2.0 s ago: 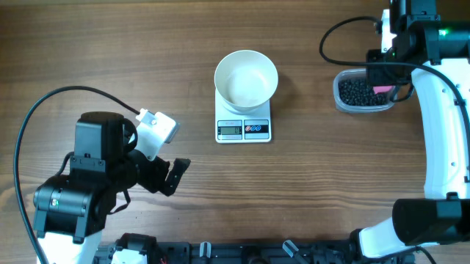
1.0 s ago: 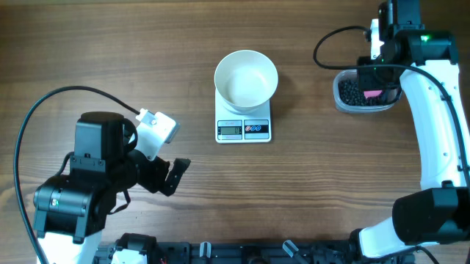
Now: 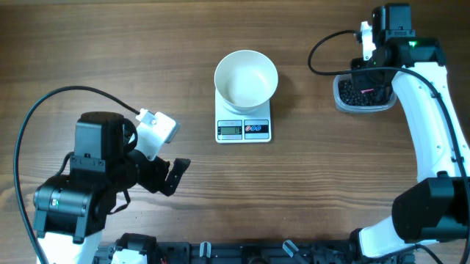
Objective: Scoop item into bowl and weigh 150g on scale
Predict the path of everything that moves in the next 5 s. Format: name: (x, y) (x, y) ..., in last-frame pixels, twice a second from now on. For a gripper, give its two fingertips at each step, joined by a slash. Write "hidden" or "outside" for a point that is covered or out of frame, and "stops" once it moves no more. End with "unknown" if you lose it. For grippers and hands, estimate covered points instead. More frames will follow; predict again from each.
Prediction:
pink scoop with blue handle: (368, 87) (368, 90) (371, 93) (379, 95) (379, 92) (376, 95) (374, 94) (372, 93) stops
robot's right gripper: (368, 77)/(369, 76) (367, 81)/(368, 81) (370, 85)/(371, 85) (379, 85)/(380, 85) (376, 84)/(376, 84) (367, 91)/(368, 91) (371, 96)/(372, 95) (373, 97)/(373, 97) (372, 96)/(372, 96) (373, 97)/(373, 98) (374, 100)/(374, 101)

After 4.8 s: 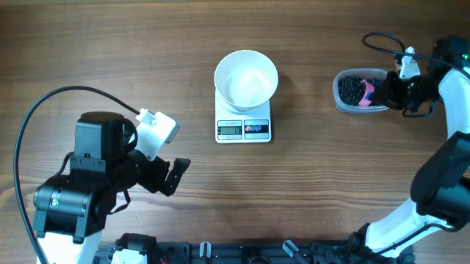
pink scoop with blue handle: (367, 93) (371, 95) (371, 97) (375, 97) (375, 96) (373, 95) (372, 90) (380, 87) (380, 78) (359, 66) (339, 54)
robot's right gripper: (370, 98)/(370, 99) (379, 103)/(379, 104) (378, 107)/(378, 108) (384, 107)/(384, 108) (385, 105)/(385, 106) (384, 102)/(384, 103) (383, 97)/(383, 97) (391, 97)/(391, 97) (392, 90)/(392, 90) (364, 81)/(363, 82) (353, 64)/(352, 64)

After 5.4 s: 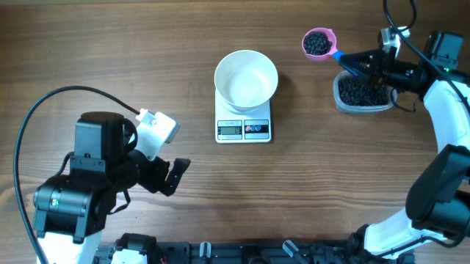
pink scoop with blue handle: (325, 48) (308, 49) (290, 51) (283, 52) (283, 52) (276, 52) (266, 55) (264, 59) (262, 63) (263, 65) (263, 67)
robot's right gripper: (340, 60)/(339, 60) (325, 61)/(325, 61) (300, 63)/(300, 63) (300, 63)/(300, 63) (300, 63)/(300, 63) (291, 63)/(291, 63) (286, 64)/(287, 64) (278, 70)/(279, 70) (273, 74)/(273, 74) (277, 73)/(277, 73) (274, 78)/(275, 77)

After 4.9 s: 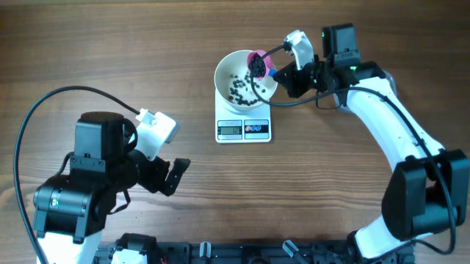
pink scoop with blue handle: (264, 66) (261, 70) (258, 71) (266, 54) (288, 41) (343, 49) (356, 69) (357, 84) stops
robot's right gripper: (276, 76)/(276, 76) (273, 80)/(274, 80) (271, 84)/(272, 84) (267, 81)/(267, 81) (301, 58)/(302, 58) (354, 67)/(355, 67) (364, 82)/(365, 82) (365, 97)/(365, 96) (379, 90)/(379, 89) (378, 90)/(378, 90) (363, 93)/(363, 93)

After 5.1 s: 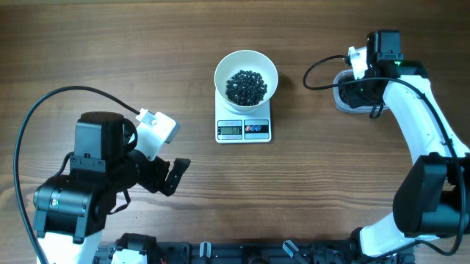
pink scoop with blue handle: (357, 85) (357, 89) (360, 92) (362, 93) (367, 94) (370, 94) (369, 91) (368, 86) (368, 80) (338, 75) (288, 71)
robot's right gripper: (358, 93)/(359, 93) (355, 96)/(356, 96) (363, 101)/(364, 102) (362, 102)/(363, 103) (369, 102)/(370, 103) (379, 100)/(379, 100) (377, 100)/(378, 100) (378, 97)/(378, 97) (381, 92)/(381, 93) (358, 83)/(358, 83) (294, 73)/(294, 73)

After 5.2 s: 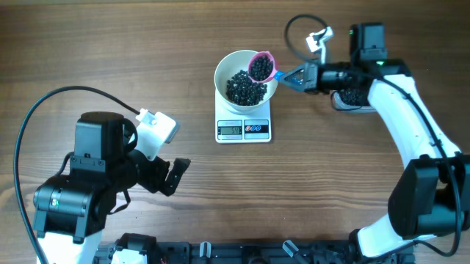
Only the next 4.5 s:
pink scoop with blue handle: (267, 70) (255, 78) (266, 62) (260, 65) (265, 54) (366, 26) (359, 43) (359, 49) (373, 12) (373, 54)
robot's right gripper: (280, 80)/(280, 80) (267, 87)/(267, 86) (276, 75)/(277, 75) (271, 80)/(272, 80) (275, 72)/(276, 72) (366, 45)/(367, 44) (361, 59)/(362, 59) (362, 67)/(363, 67) (371, 30)/(372, 30) (377, 78)/(378, 78)

